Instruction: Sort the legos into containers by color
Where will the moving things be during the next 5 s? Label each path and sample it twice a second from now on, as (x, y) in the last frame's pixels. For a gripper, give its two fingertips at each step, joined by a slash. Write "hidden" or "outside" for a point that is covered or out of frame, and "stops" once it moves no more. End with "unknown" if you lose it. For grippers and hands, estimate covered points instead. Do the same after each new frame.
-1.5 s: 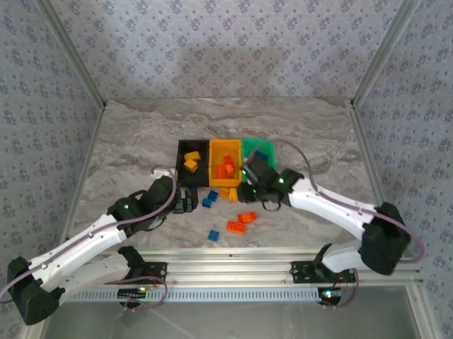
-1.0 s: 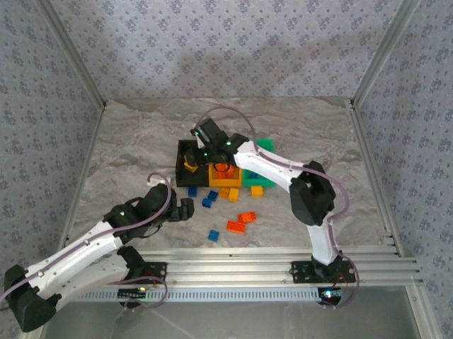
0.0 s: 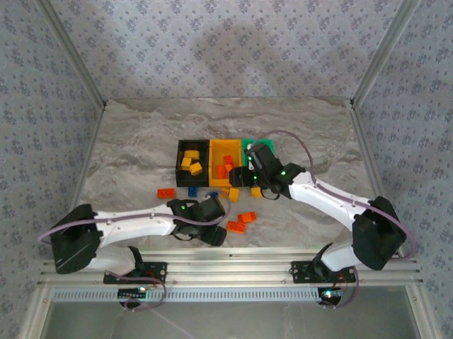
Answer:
yellow lego brick: (257, 191) (257, 191) (257, 191) (257, 191) (257, 191) (257, 191) hidden hidden hidden (193, 160) (199, 159)
robot's left gripper: (202, 224)/(221, 233) (210, 229)/(218, 234) (222, 199)/(229, 202) (253, 148)/(259, 150) (260, 138)/(279, 144) (228, 155)/(252, 163) (179, 189)/(204, 190) (173, 188)/(198, 188) (158, 192)/(185, 190) (148, 200)/(174, 196) (168, 200)/(194, 200)
robot's right gripper: (231, 172)/(249, 171) (241, 165)/(258, 166) (253, 167)/(271, 169) (267, 179)/(285, 183) (268, 183)/(286, 187) (255, 194)/(274, 196) (246, 185)/(263, 186) (253, 187)/(263, 187) (215, 160)/(225, 159) (181, 150)/(196, 147) (197, 150)/(215, 147)

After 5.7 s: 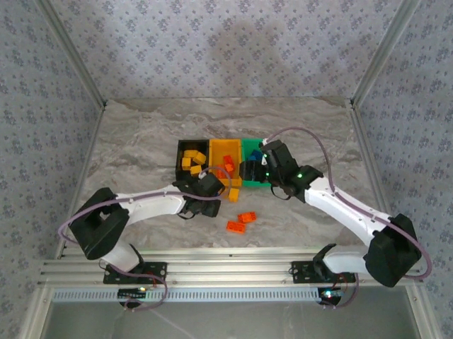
robot's left gripper: (199, 198)/(215, 203) (205, 198)/(213, 201) (226, 174)/(233, 177) (257, 149)/(266, 152) (251, 140)/(275, 146) (203, 178)/(227, 183) (184, 188)/(209, 190) (183, 188)/(209, 190) (179, 190)/(204, 191) (170, 191)/(196, 191) (158, 198)/(184, 195)
robot's right gripper: (242, 163)/(261, 164) (247, 163)/(266, 164) (261, 171)/(279, 174) (269, 181)/(288, 185) (264, 184)/(283, 187) (238, 208)/(260, 205) (238, 212)/(260, 208) (247, 210)/(272, 209) (250, 214)/(266, 213) (230, 180)/(246, 179) (210, 153)/(232, 152)

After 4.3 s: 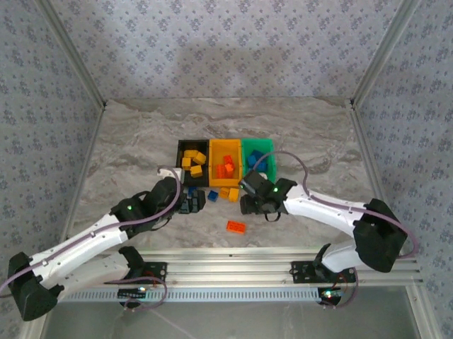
robot's left gripper: (174, 190)/(200, 190) (162, 195)/(188, 193) (153, 198)/(179, 193) (152, 194)/(176, 187) (155, 194)/(177, 189) (159, 191)/(173, 188) (173, 181)/(188, 179) (212, 153)/(230, 153) (210, 146)/(236, 147) (181, 186)/(206, 185) (176, 188)/(201, 186)
robot's right gripper: (244, 202)/(259, 200) (217, 160)/(231, 159) (209, 146)/(231, 145) (218, 151)/(240, 150) (222, 148)/(245, 148) (224, 150)/(246, 150) (234, 158)/(256, 159) (251, 168)/(274, 171) (243, 180)/(265, 181) (229, 187)/(246, 188) (241, 191)/(254, 193)

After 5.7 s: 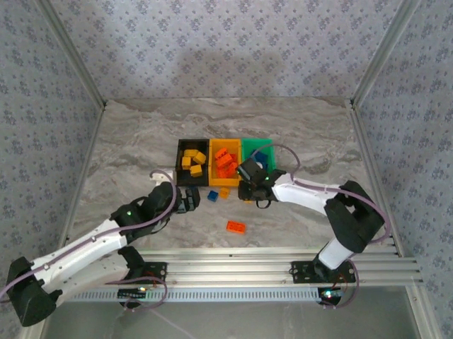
yellow lego brick: (248, 196) (190, 160) (189, 167) (187, 173) stops
long orange lego brick: (236, 227) (236, 227) (236, 227) (236, 227) hidden hidden hidden hidden (233, 158) stops
robot's left gripper: (168, 191)/(193, 188) (157, 196)/(182, 191) (156, 198)/(181, 193) (159, 198)/(184, 193) (161, 198)/(186, 194) (161, 199)/(186, 194) (165, 200)/(189, 196) (168, 197)/(193, 194) (179, 189)/(204, 189) (201, 188)/(220, 192) (206, 192)/(219, 195)
robot's right gripper: (241, 188)/(249, 188) (189, 151)/(196, 150) (183, 150)/(201, 147) (218, 201)/(237, 194) (222, 231)/(238, 220) (231, 225)/(238, 220) (229, 156)/(237, 155) (221, 146)/(236, 146) (229, 141)/(249, 141) (242, 165)/(261, 166) (246, 162)/(265, 164)

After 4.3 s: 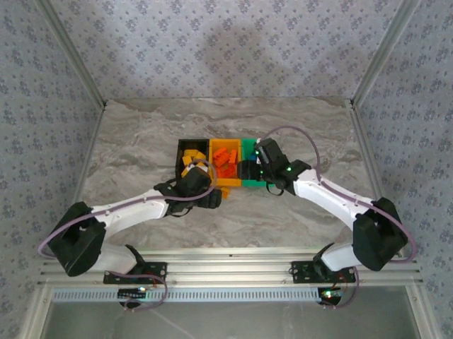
blue lego brick: hidden hidden hidden hidden hidden (184, 194) hidden hidden hidden hidden (260, 167)
robot's left gripper: (193, 188)/(217, 192) (204, 191)/(220, 195) (208, 192)/(217, 194) (218, 180)/(226, 183) (253, 151)/(264, 154) (236, 154)/(259, 160) (184, 194)/(207, 196) (179, 192)/(196, 192) (184, 189)/(192, 189) (225, 161)/(233, 162) (250, 145)/(268, 149)
robot's right gripper: (240, 164)/(259, 164) (244, 163)/(264, 164) (249, 160)/(268, 162) (260, 166)/(279, 169) (270, 175)/(290, 179) (270, 175)/(290, 180) (265, 175)/(284, 180) (265, 173)/(284, 178) (266, 173)/(285, 177) (267, 174)/(286, 179) (269, 177)/(288, 182)

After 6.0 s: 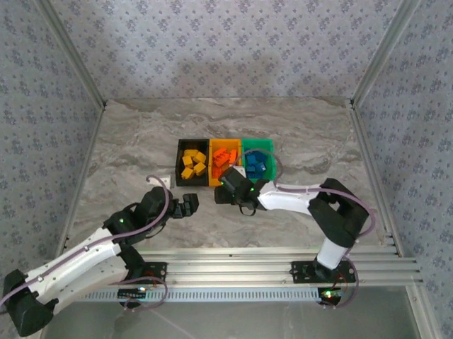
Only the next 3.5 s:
robot's left gripper: (169, 195)/(193, 193) (164, 200)/(188, 196) (156, 201)/(181, 196) (154, 204)/(178, 198) (150, 189)/(176, 185) (118, 163)/(144, 154) (117, 167)/(142, 161) (120, 165)/(144, 160)
robot's right gripper: (218, 190)/(236, 190) (221, 187)/(230, 187) (212, 176)/(221, 175) (181, 153)/(198, 150) (213, 143)/(238, 140) (263, 156)/(288, 162) (282, 163)/(306, 171) (288, 164)/(313, 170)

